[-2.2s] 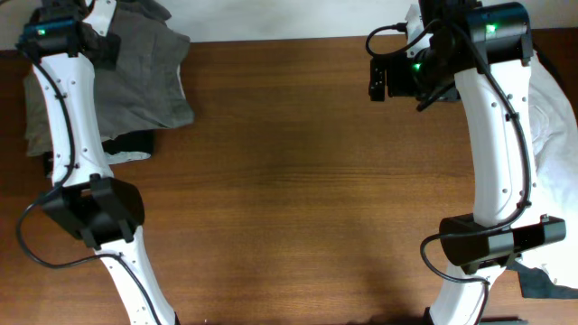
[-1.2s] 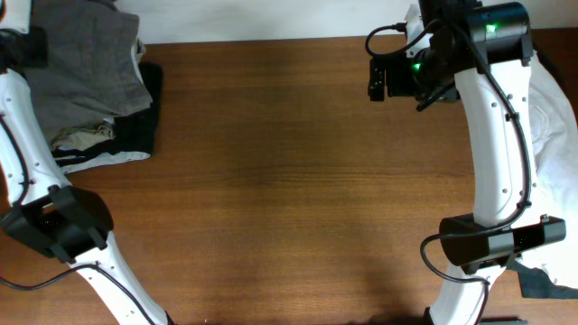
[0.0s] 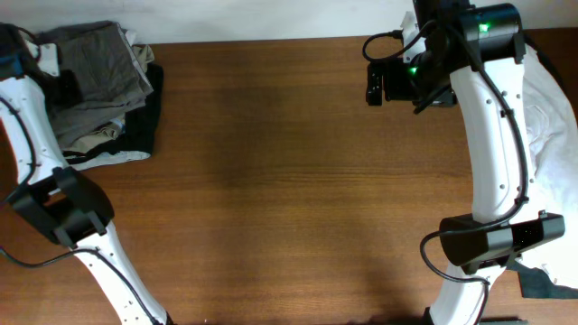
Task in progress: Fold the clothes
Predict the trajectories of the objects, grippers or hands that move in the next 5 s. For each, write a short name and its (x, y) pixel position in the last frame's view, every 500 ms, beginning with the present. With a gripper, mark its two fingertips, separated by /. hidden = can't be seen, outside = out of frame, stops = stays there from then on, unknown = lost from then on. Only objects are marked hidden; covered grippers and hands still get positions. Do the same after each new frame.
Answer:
robot's left gripper: (67, 102)/(86, 97) (101, 132)/(109, 129) (32, 43)/(44, 40) (36, 37)/(43, 35) (46, 70)/(76, 62) (69, 21)/(100, 17) (104, 60)/(131, 56) (49, 27)/(101, 19) (75, 84)/(128, 74) (110, 128)/(168, 136) (121, 164)/(182, 180)
robot's right gripper: (367, 97)/(416, 99) (365, 98)/(413, 100) (365, 98)/(413, 100) (365, 98)/(413, 100) (363, 98)/(410, 100) (362, 98)/(410, 100) (362, 98)/(410, 101) (364, 97)/(412, 100) (386, 165)/(446, 150) (394, 191)/(448, 187) (380, 165)/(433, 165)

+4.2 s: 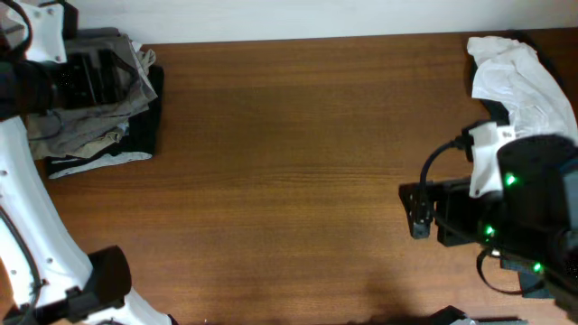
robot's left gripper: (90, 87)/(141, 79) (108, 151)/(173, 169) (121, 164)/(181, 180) (121, 164)/(181, 180) (121, 164)/(181, 180) (121, 164)/(181, 180) (121, 164)/(181, 180) (121, 164)/(181, 180) (121, 164)/(181, 180) (128, 172)/(186, 185) (157, 171)/(206, 174)
robot's right gripper: (400, 190)/(461, 183) (384, 174)/(436, 172) (376, 162)/(428, 163) (367, 154)/(419, 154) (366, 173)/(417, 168) (413, 182)/(462, 183) (404, 194)/(449, 190) (405, 197)/(451, 194) stops

